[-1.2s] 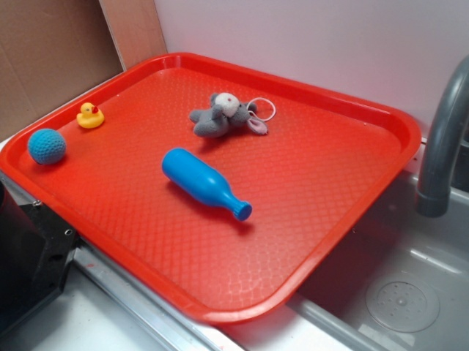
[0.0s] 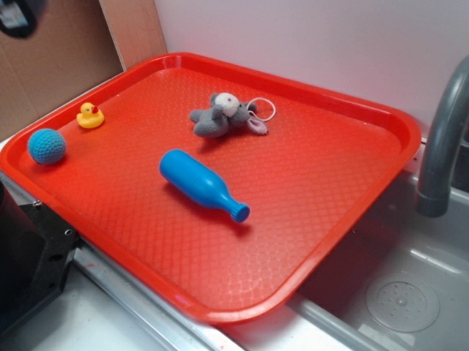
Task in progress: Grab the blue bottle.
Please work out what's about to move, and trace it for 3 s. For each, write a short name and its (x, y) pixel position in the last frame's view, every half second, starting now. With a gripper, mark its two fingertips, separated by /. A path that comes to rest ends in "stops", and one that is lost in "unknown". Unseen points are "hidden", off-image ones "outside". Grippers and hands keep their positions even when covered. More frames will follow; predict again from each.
blue plastic bottle: (200, 184) (200, 184) (200, 184) (208, 183) (206, 178) (179, 151) (157, 95)
robot's right gripper: outside/(44, 19) (161, 44)/(119, 95) (205, 121)/(158, 152) (227, 172)/(179, 196) (226, 178)/(184, 198) (183, 136)/(147, 162) (111, 52)/(103, 83)

